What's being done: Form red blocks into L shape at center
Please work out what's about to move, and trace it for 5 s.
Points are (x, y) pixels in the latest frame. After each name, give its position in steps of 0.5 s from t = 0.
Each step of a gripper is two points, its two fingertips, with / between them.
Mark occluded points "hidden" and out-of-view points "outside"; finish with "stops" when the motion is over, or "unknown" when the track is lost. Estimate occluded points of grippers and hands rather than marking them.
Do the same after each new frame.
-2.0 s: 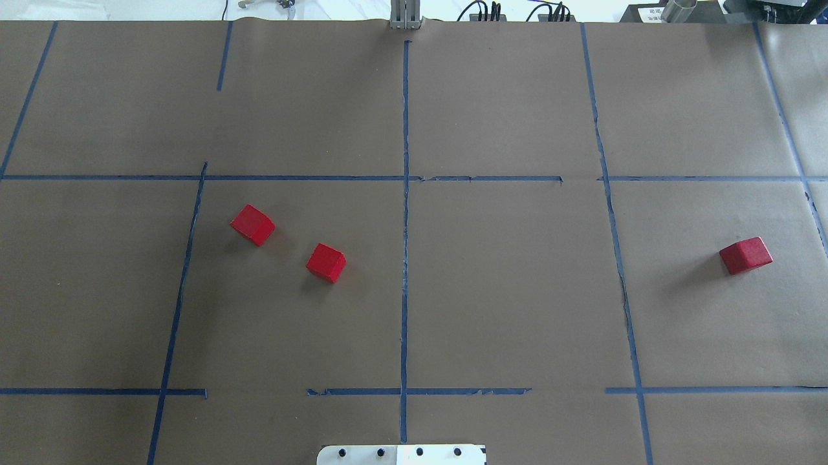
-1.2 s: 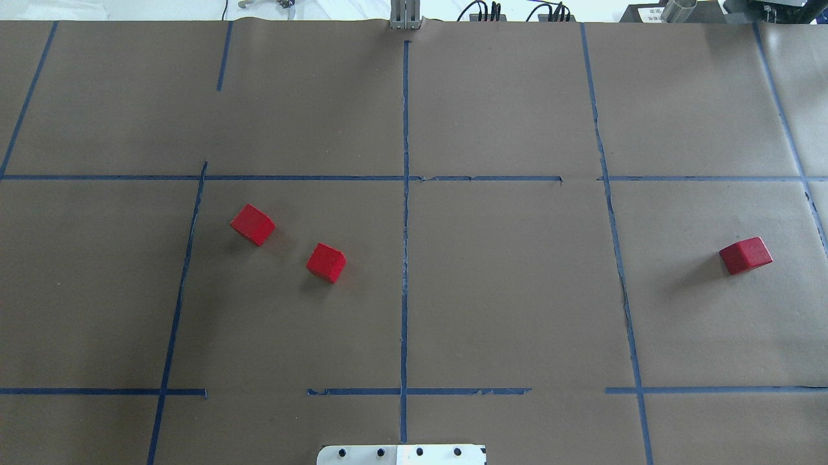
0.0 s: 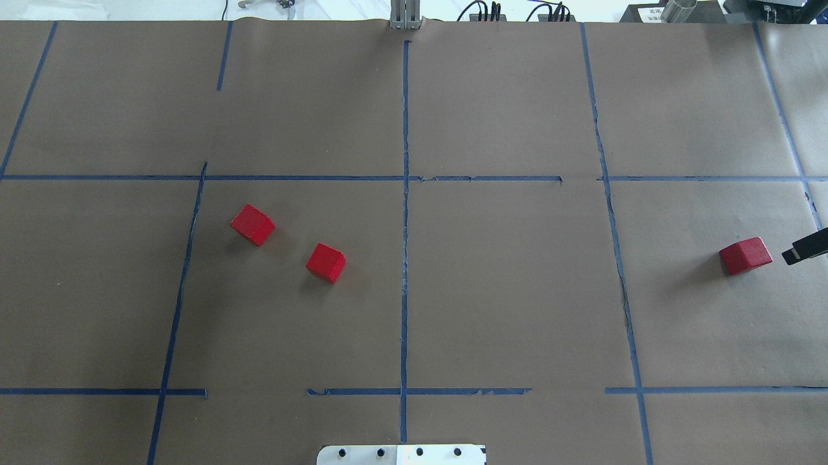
red block: (745, 254) (745, 254) (742, 254) (738, 254) (735, 253) (647, 239) (522, 259) (428, 258) (411, 256) (410, 258) (404, 272)
robot's right gripper: (788, 259)/outside (750, 260)/(793, 247) (737, 263)/(779, 250) (728, 268)/(767, 255) (718, 254)/(746, 244) (636, 240)/(659, 229) (494, 263)/(522, 257) (412, 255)/(441, 255) (397, 249)/(426, 252) (397, 255)/(425, 258) (389, 268)/(418, 269)

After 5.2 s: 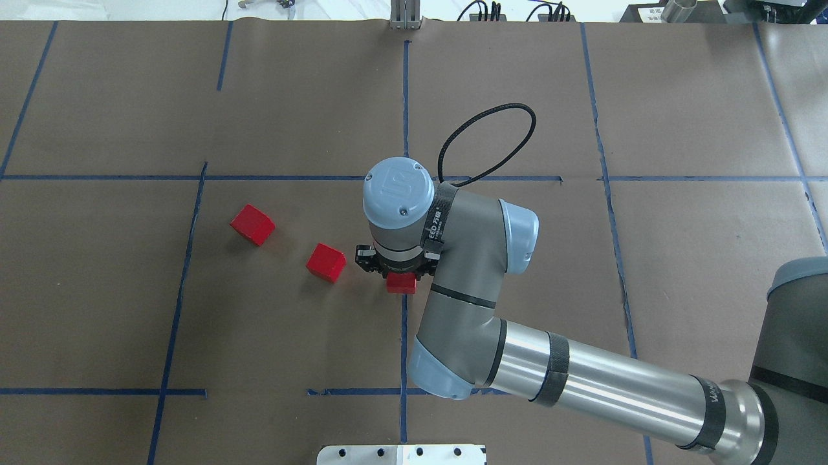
robot's left gripper: outside outside outside outside outside (23, 198)/(66, 203) (199, 215)/(240, 229) (268, 231)/(308, 252) (285, 231)/(325, 253) (302, 240)/(343, 262) (306, 247)/(345, 269)
robot's right gripper: (388, 273)/(416, 274) (389, 278)/(418, 279) (391, 279)/(419, 280) (380, 280)/(425, 281) (387, 244)/(439, 249) (455, 217)/(509, 226) (483, 217)/(538, 228) (495, 220)/(549, 231) (510, 228)/(564, 239) stops

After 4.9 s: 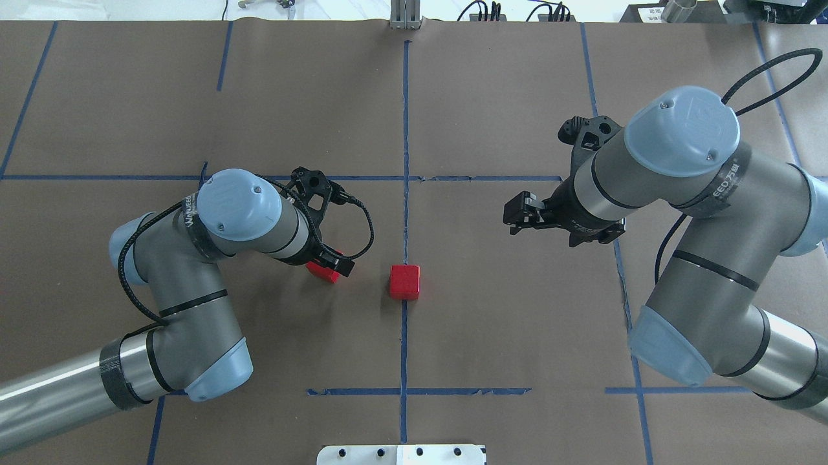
red block: (326, 262) (329, 265) (338, 256) (361, 225) (389, 240) (397, 247) (402, 252) (406, 258) stops
robot's left gripper: (304, 245)/(344, 266) (313, 255)/(347, 272) (319, 245)/(344, 258) (348, 219)/(376, 227) (378, 233)/(406, 238) (388, 245)/(416, 248) (395, 257)/(423, 259) (395, 260)/(423, 262) (395, 261)/(423, 263) (391, 260)/(428, 264) (372, 225)/(422, 228)
robot's right gripper: (514, 230)/(567, 240) (514, 230)/(568, 241) (514, 229)/(568, 240) (515, 228)/(569, 240) (524, 233)/(578, 244) (547, 241)/(601, 253) stops

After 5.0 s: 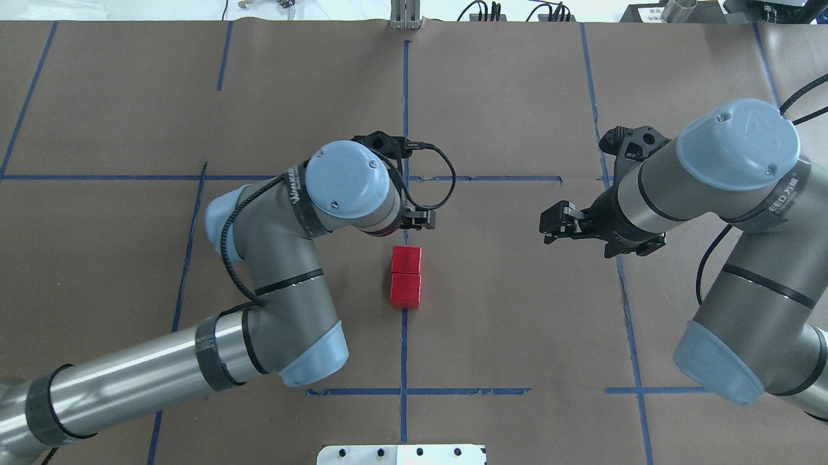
red block: hidden (254, 225) (254, 225) (254, 225) (255, 225) (256, 225) (257, 225) (284, 235) (311, 246) (332, 253) (352, 257)
robot's left gripper: (368, 222)/(418, 225) (288, 183)/(336, 195) (244, 188)/(287, 203) (232, 194)/(274, 208) (232, 202)/(274, 217) (239, 214)/(276, 227) (250, 216)/(275, 224) (263, 224)/(291, 216) (298, 252)/(320, 230) (330, 272)/(339, 243) (349, 270)/(351, 241)

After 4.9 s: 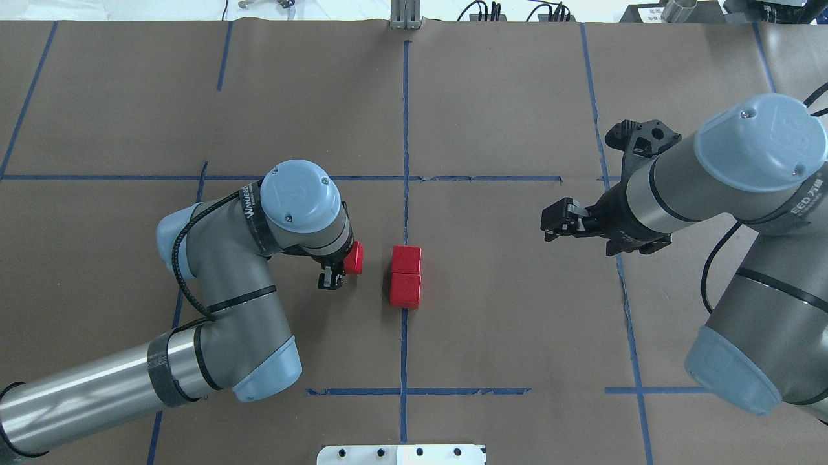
red block: (348, 257) (363, 255) (374, 256) stops
robot's left gripper: (342, 271)/(346, 243) (363, 268)/(362, 240) (370, 270)/(367, 242) (376, 272)/(373, 244) (375, 275)/(373, 247) (379, 281)/(376, 238) (381, 271)/(380, 221) (322, 252)/(339, 200) (218, 238)/(261, 200) (87, 197)/(145, 185) outside/(1, 168)
robot's right gripper: (548, 236)/(604, 249) (548, 236)/(604, 249) (548, 236)/(604, 249) (549, 236)/(604, 249) (549, 236)/(605, 249) (548, 235)/(604, 248) (549, 233)/(605, 246) (575, 206)/(631, 219) (628, 176)/(683, 184) (680, 165)/(735, 168) (752, 154)/(807, 154)

